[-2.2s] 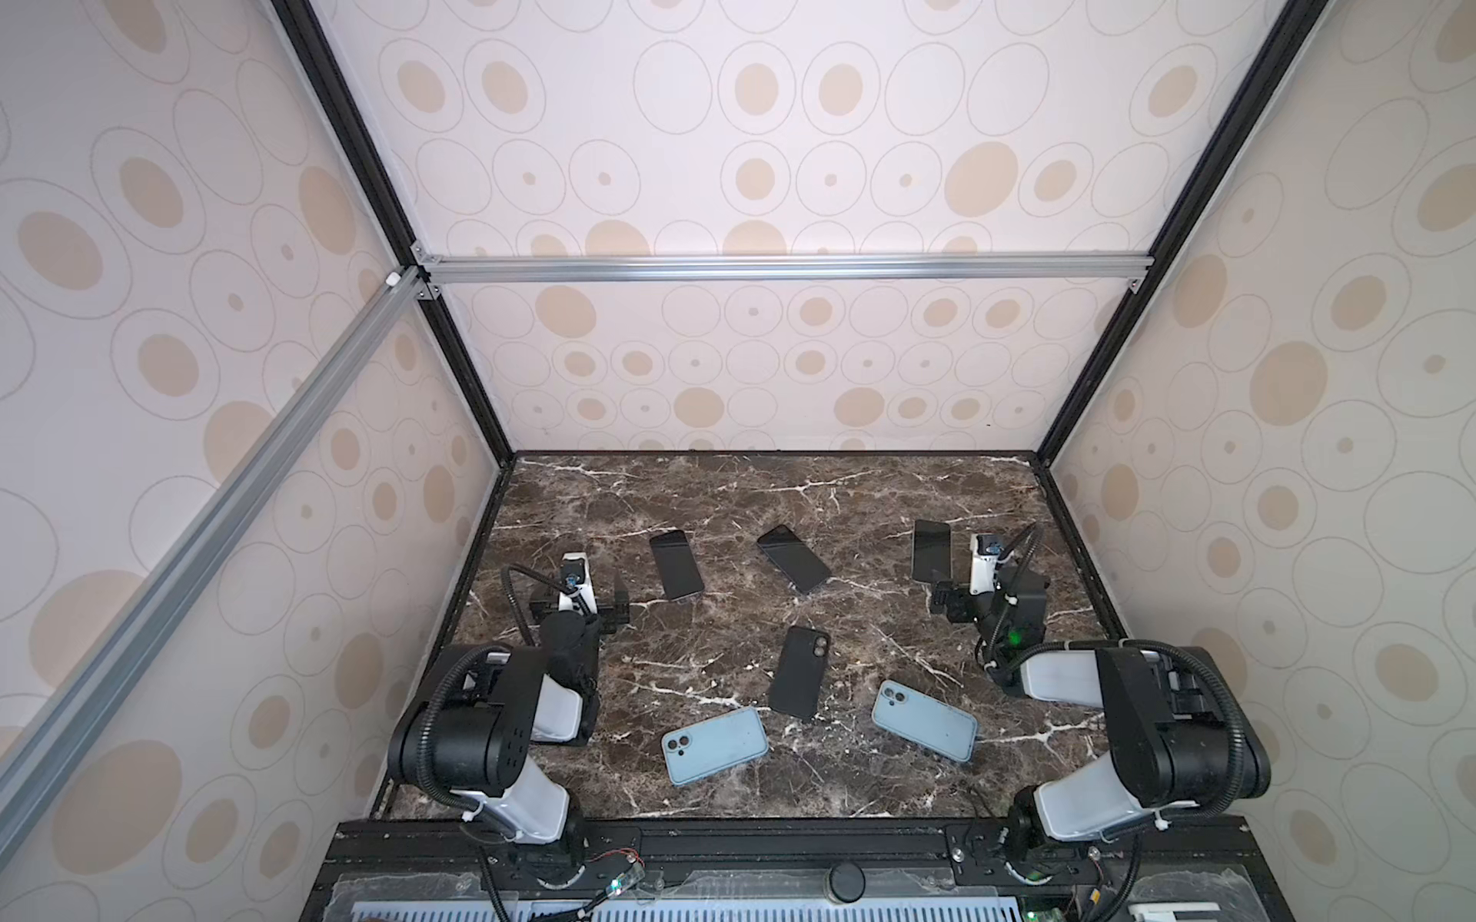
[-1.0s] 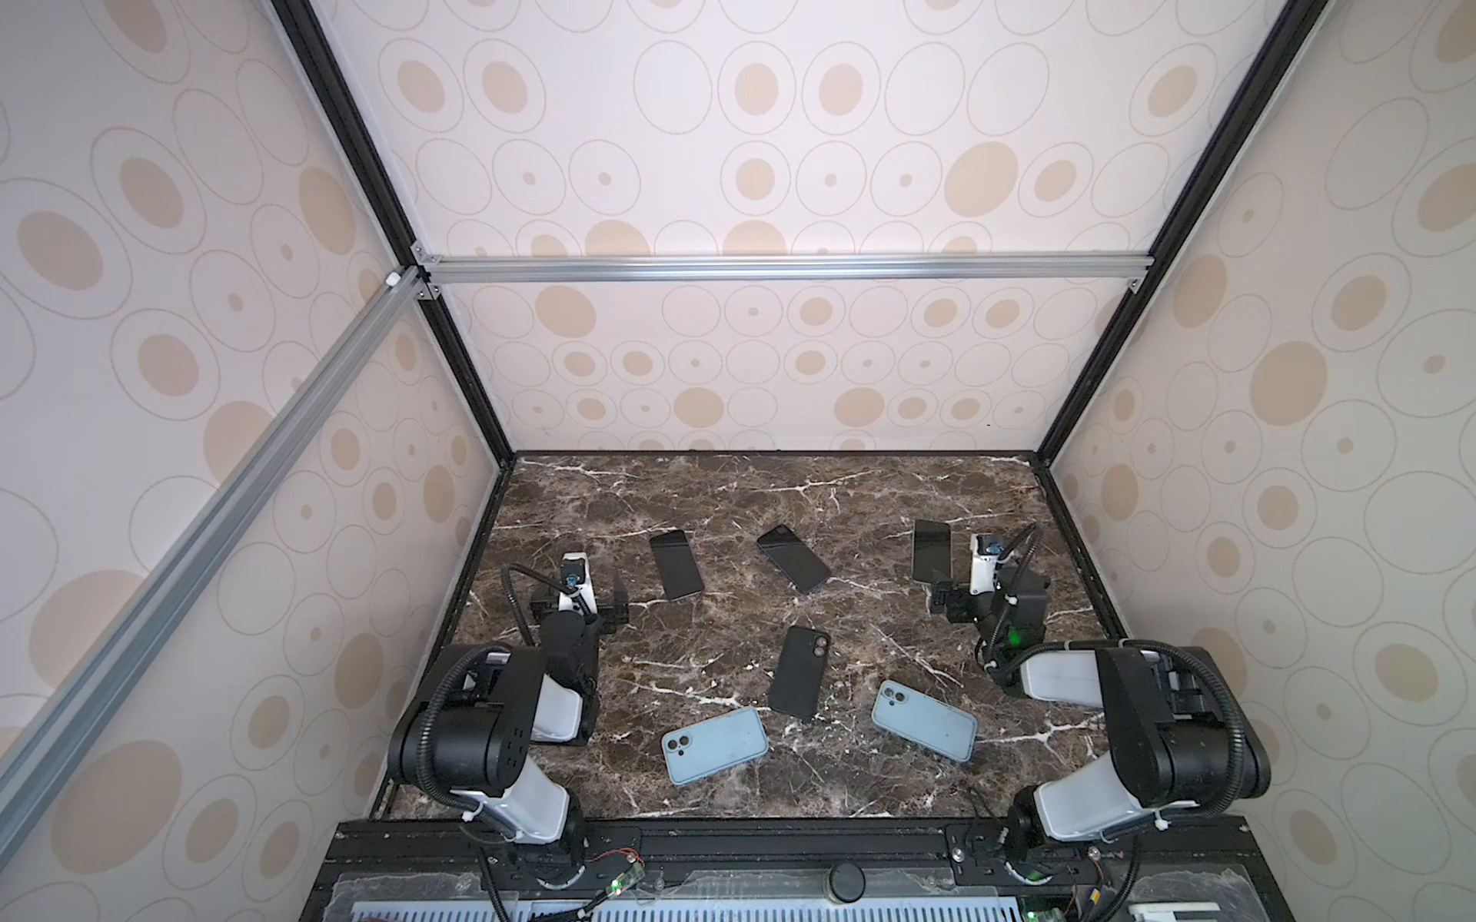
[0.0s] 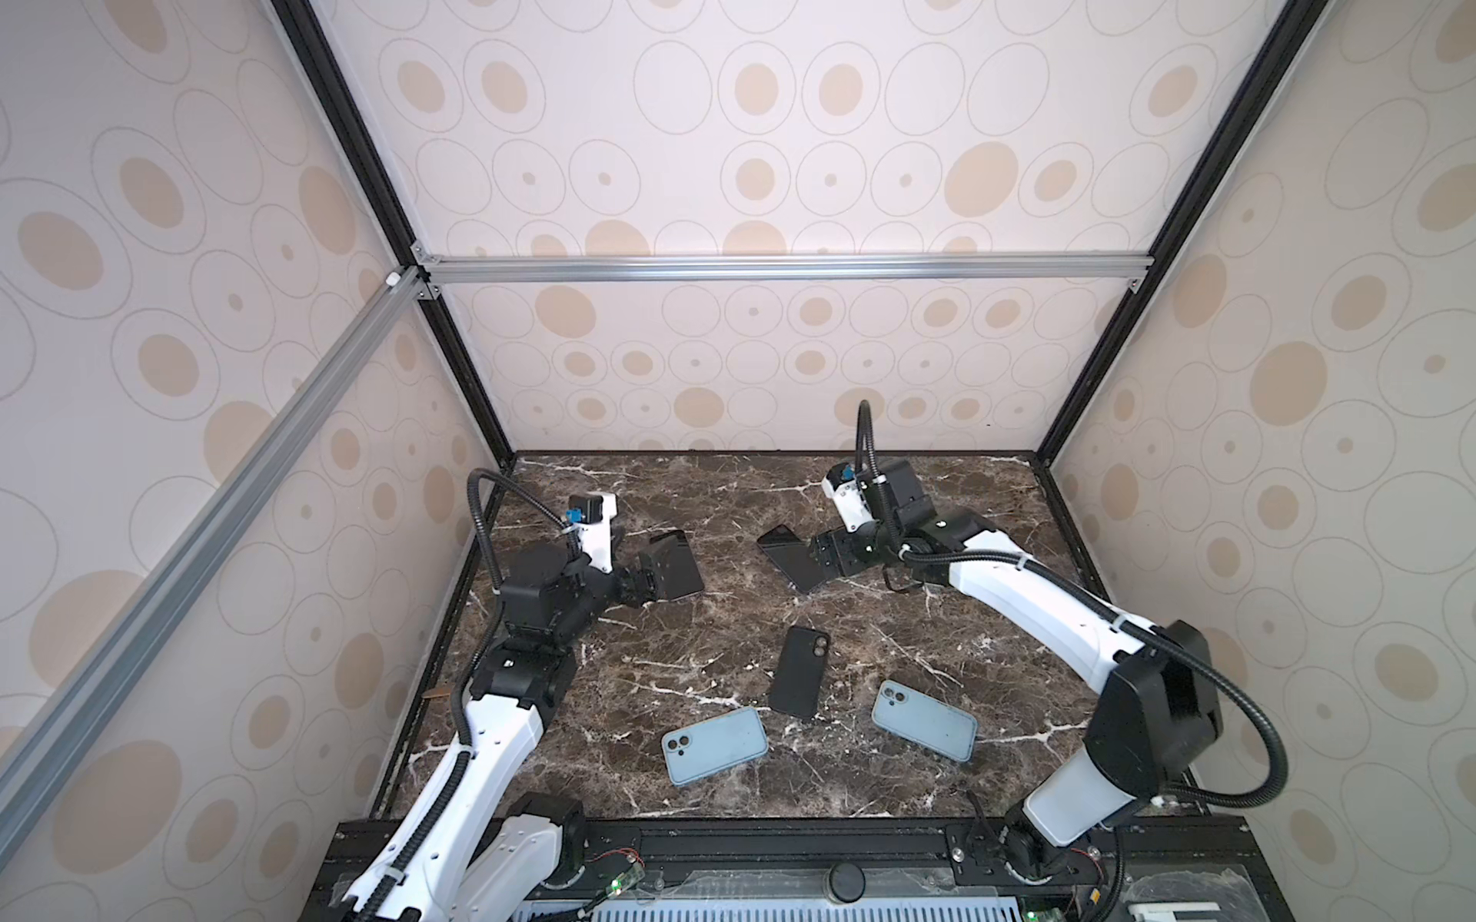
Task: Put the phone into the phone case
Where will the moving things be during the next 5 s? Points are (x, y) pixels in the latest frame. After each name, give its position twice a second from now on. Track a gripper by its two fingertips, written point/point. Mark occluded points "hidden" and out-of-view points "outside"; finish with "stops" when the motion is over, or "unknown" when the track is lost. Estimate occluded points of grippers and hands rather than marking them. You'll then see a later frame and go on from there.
black phone: (793, 558) (793, 558) (793, 558) (793, 558) (793, 559) (797, 565) (807, 578) (813, 585) stops
robot's left gripper: (628, 531)/(673, 539) (632, 543)/(677, 554) (634, 544)/(678, 555) (635, 546)/(679, 557) (635, 546)/(679, 557) (637, 547)/(679, 557) (653, 561)/(689, 565) (690, 545)/(722, 541) stops
robot's right gripper: (810, 553)/(850, 536) (787, 558)/(826, 541) (777, 568)/(815, 550) (780, 577)/(818, 557) (783, 580)/(816, 562) (787, 579)/(815, 564) (805, 605)/(834, 589) (808, 607)/(836, 589) (809, 607)/(837, 588) (799, 601)/(834, 579) (801, 596)/(828, 579)

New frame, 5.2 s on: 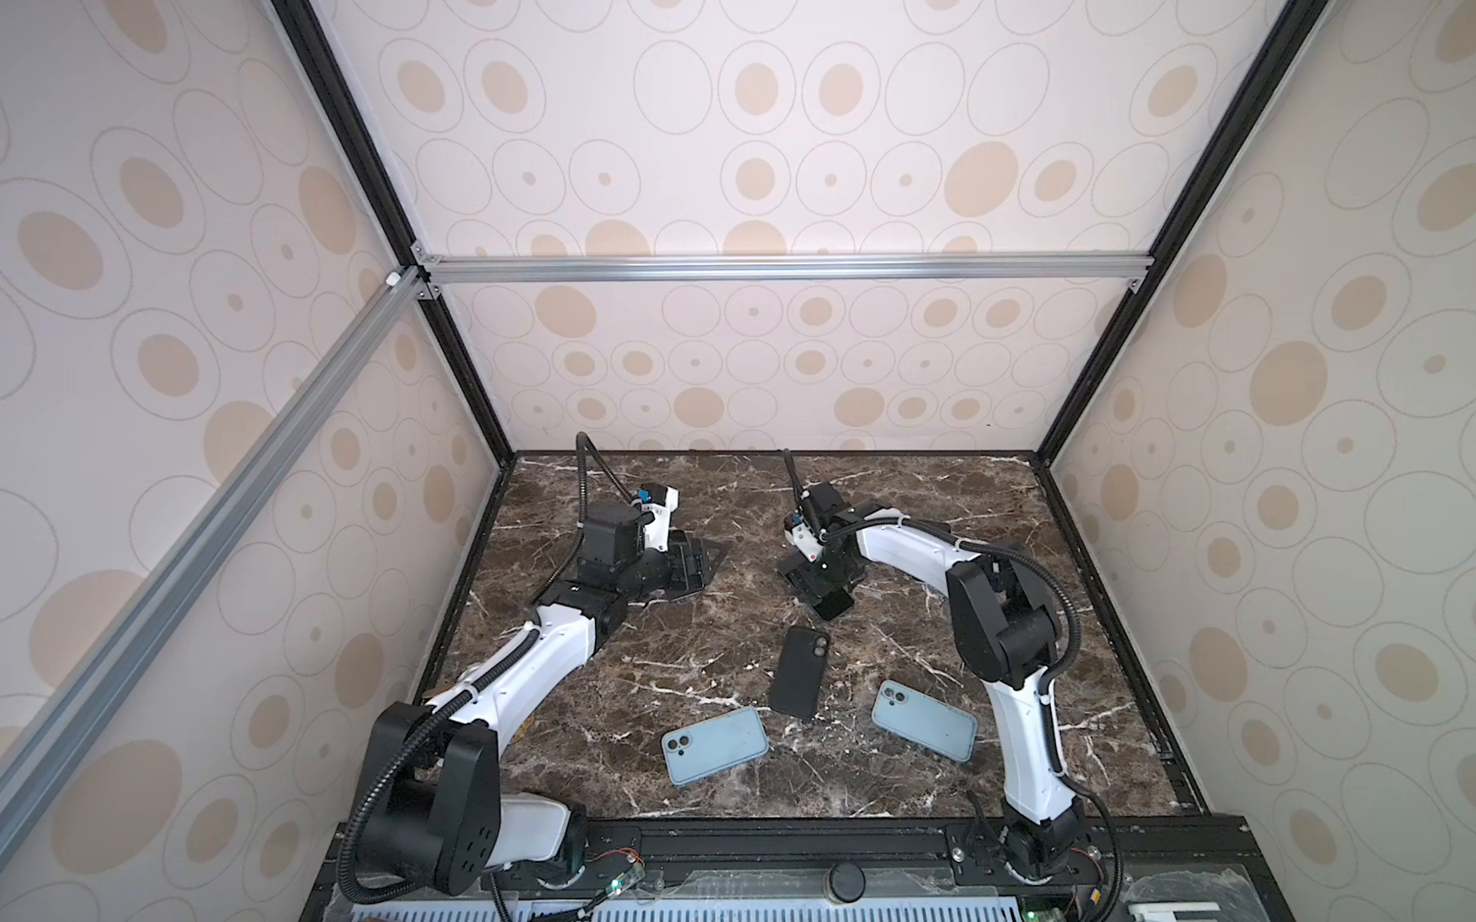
black phone: (816, 585) (803, 583) (790, 581) (777, 579) (770, 585) (763, 588) (761, 570) (743, 545) stops
robot's left gripper: (691, 550)/(726, 549) (691, 550)/(726, 549) (710, 553)/(740, 554) (732, 562)/(753, 561) (741, 565)/(751, 564) (747, 569)/(749, 568) (741, 559)/(743, 559) (710, 526)/(711, 528) (698, 537)/(697, 541) stops
robot's right gripper: (803, 596)/(830, 579) (808, 577)/(837, 558) (794, 579)/(820, 557) (772, 601)/(790, 571) (764, 609)/(779, 574) (760, 600)/(775, 562) (762, 580)/(796, 528) (814, 545)/(839, 513) (812, 561)/(819, 525) (781, 544)/(780, 518) (781, 549)/(780, 514)

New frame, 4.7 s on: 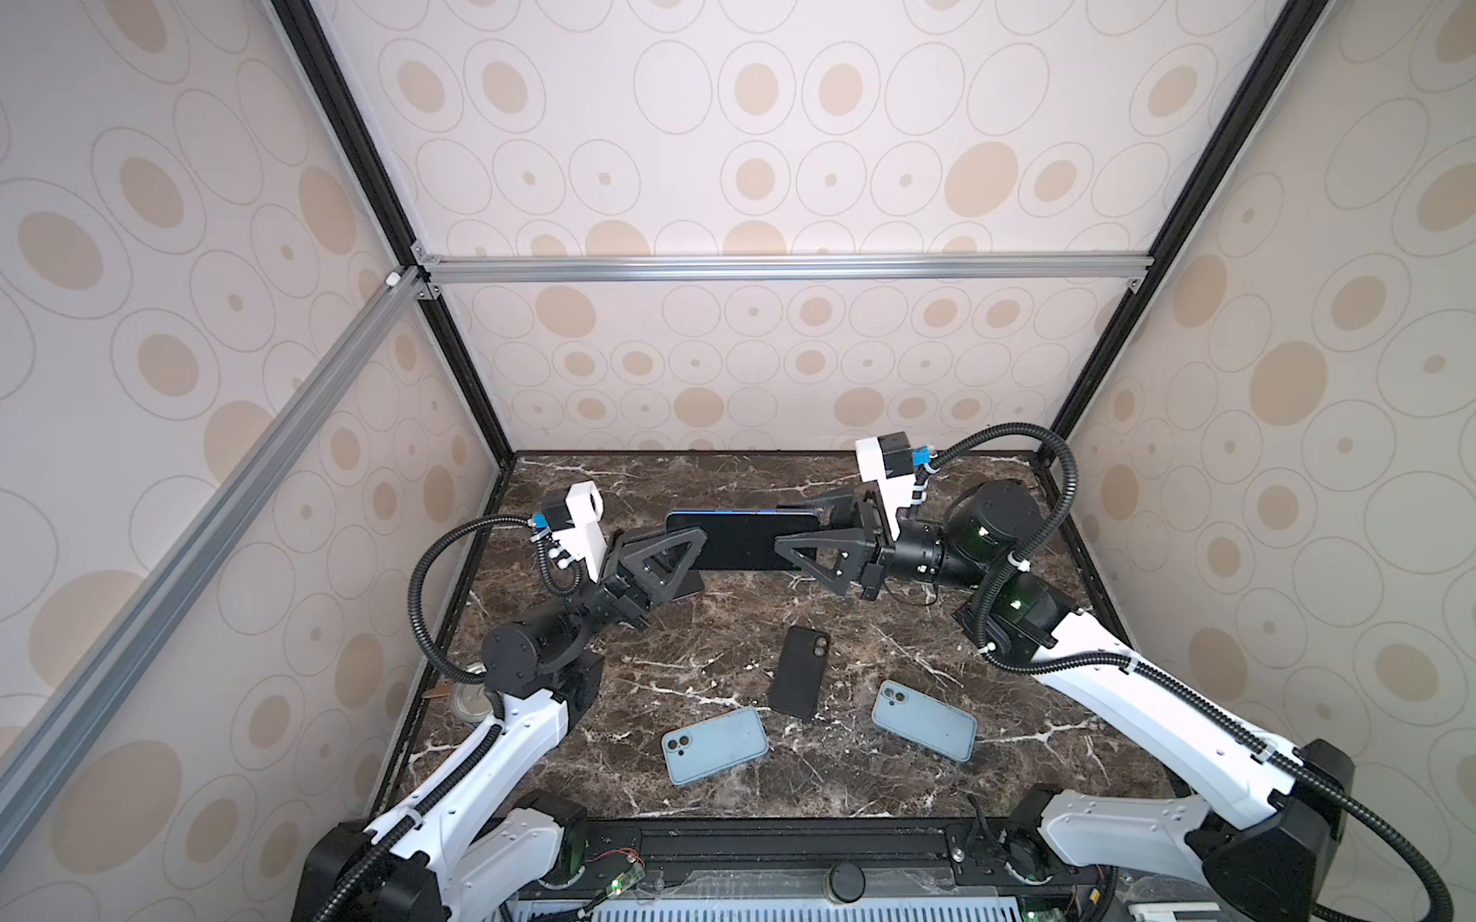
black phone: (743, 539) (735, 542) (726, 544) (729, 543) (729, 549) (727, 554) (745, 539) (778, 546) (800, 560) (816, 566) (829, 569)
light blue phone case: (715, 745) (715, 745) (715, 745) (715, 745) (715, 745) (715, 745) (715, 745) (715, 745) (715, 745) (714, 730) (713, 703)
robot's left gripper: (702, 532)/(701, 535) (693, 537)/(693, 540) (687, 539)/(687, 543) (689, 535)/(688, 538) (688, 540)/(688, 543) (682, 539)/(683, 547) (640, 529)/(656, 544) (681, 630)/(713, 625) (702, 736)/(731, 725) (709, 716)/(737, 702) (718, 685)/(746, 674)
robot's right gripper: (780, 546)/(779, 515) (780, 550)/(779, 516) (777, 553)/(775, 524) (745, 541)/(745, 539) (749, 548)/(749, 546) (748, 552)/(748, 550) (758, 541)/(759, 539) (796, 545)/(798, 543) (809, 562)/(811, 561) (823, 567)/(825, 566) (838, 567)/(841, 565)

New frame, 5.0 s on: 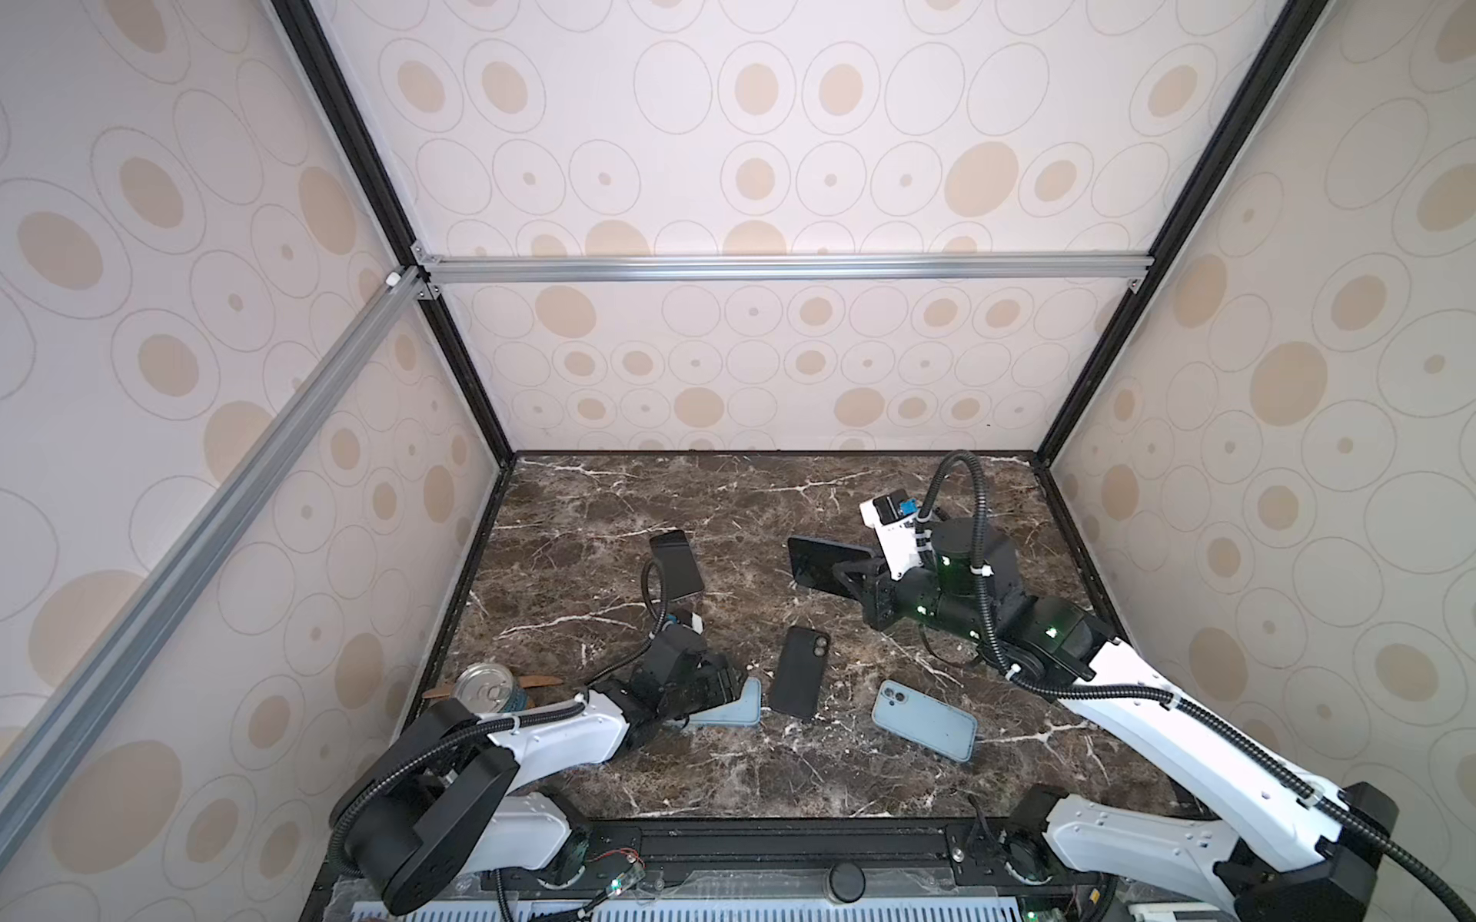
black phone: (830, 569) (835, 574) (805, 597) (755, 657) (743, 670) (741, 662) (730, 664) stops
robot's left gripper: (719, 683)/(747, 672) (721, 663)/(745, 648) (667, 612)/(694, 594) (644, 653)/(670, 634) (661, 673)/(684, 657) (680, 683)/(700, 670) stops
robot's right gripper: (838, 567)/(841, 566) (843, 572)/(846, 570) (798, 599)/(800, 599) (738, 671)/(741, 671) (737, 675)/(739, 676) (740, 658)/(742, 659) (731, 664)/(733, 665) stops

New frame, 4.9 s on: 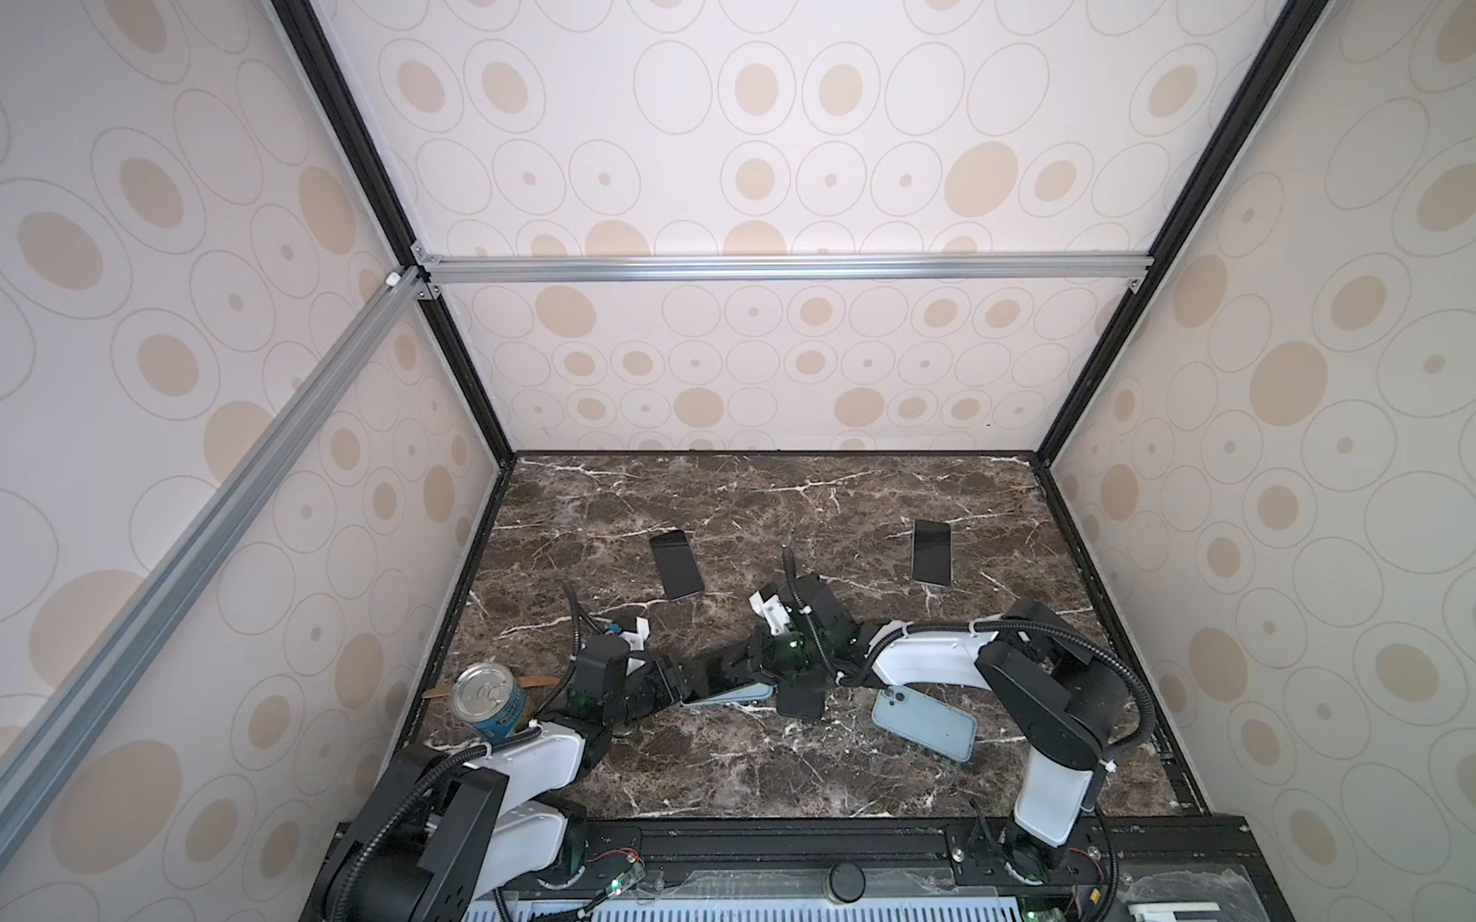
robot's right gripper: (725, 670)/(727, 671) (728, 677)/(739, 680) (730, 682)/(750, 685) (734, 679)/(763, 679) (739, 670)/(775, 667) (748, 667)/(775, 665) (756, 683)/(776, 681) (757, 691)/(774, 689) stops

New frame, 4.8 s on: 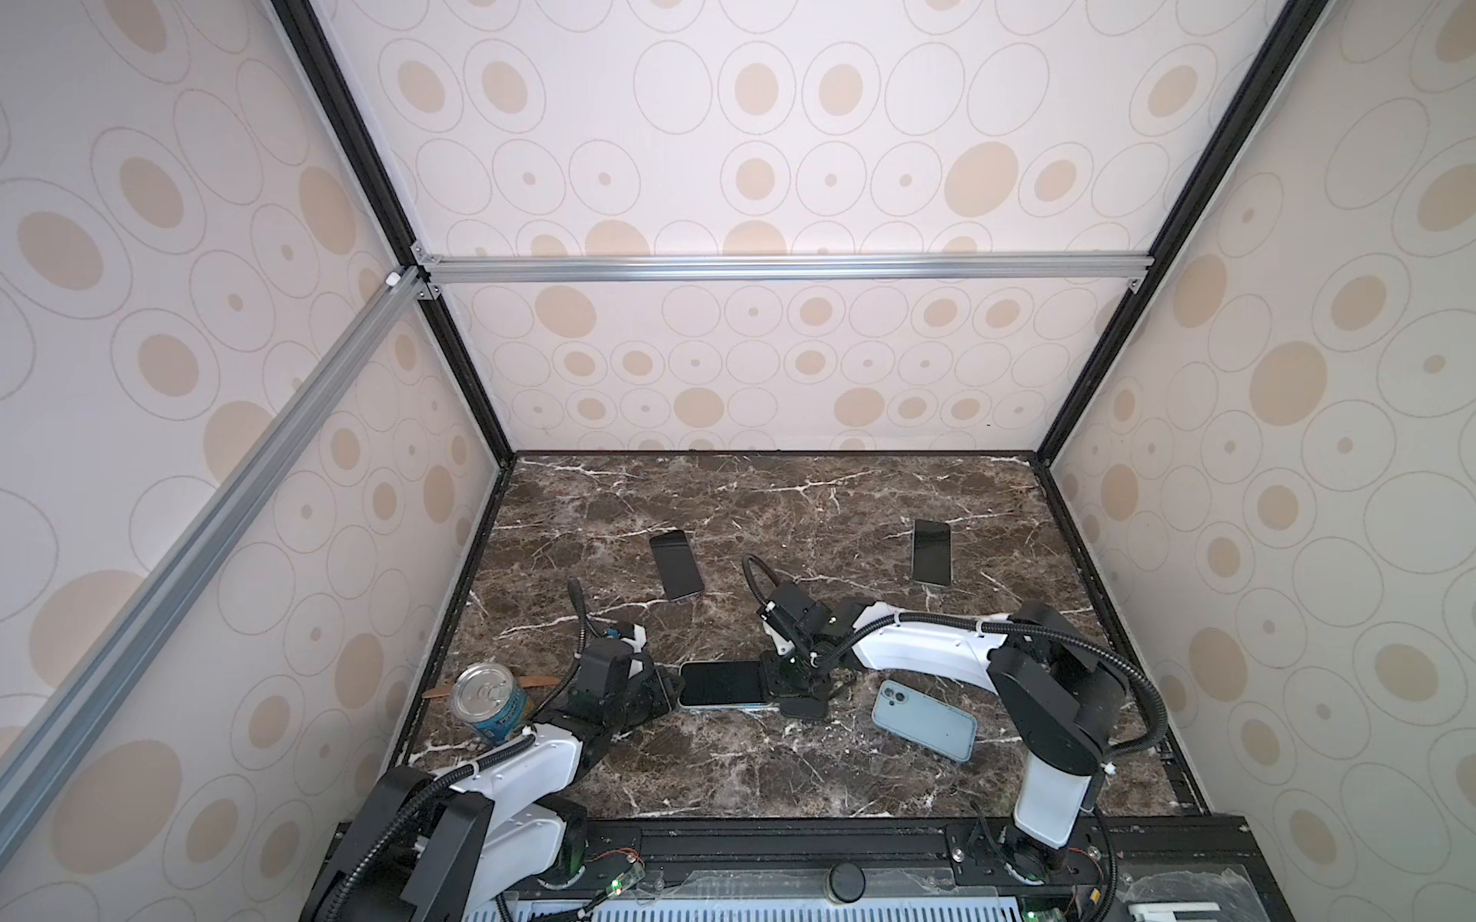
robot's right gripper: (764, 697)/(771, 697) (766, 697)/(772, 697) (768, 701)/(773, 700) (770, 703)/(775, 702) (766, 700)/(772, 697) (760, 696)/(773, 690) (760, 665)/(778, 659) stops

